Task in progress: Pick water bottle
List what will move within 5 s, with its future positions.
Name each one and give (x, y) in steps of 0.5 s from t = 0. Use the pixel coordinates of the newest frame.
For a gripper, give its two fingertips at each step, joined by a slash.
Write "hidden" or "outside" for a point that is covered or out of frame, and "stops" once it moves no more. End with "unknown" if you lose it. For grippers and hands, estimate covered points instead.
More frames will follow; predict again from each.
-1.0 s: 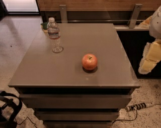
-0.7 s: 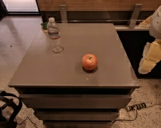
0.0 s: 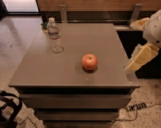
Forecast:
robot gripper: (126, 71)/(131, 25) (108, 65)/(118, 21) (100, 61)/(113, 18) (95, 58)/(110, 18) (85, 53)/(103, 23) (80, 48)/(100, 24) (75, 42)/(95, 22) (69, 39)/(88, 18) (62, 37)/(80, 16) (54, 37)/(72, 17) (47, 38)/(65, 18)

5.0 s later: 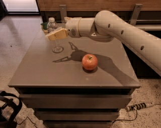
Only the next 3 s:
clear plastic water bottle: (55, 36) (54, 36) (53, 36) (52, 36) (51, 37) (51, 35) (51, 30)
robot gripper: (47, 38)/(65, 18) (44, 38)/(59, 21) (44, 34)/(52, 25) (44, 34)/(51, 26) (44, 34)/(50, 26) (43, 33)/(49, 25) (43, 28)/(50, 19)

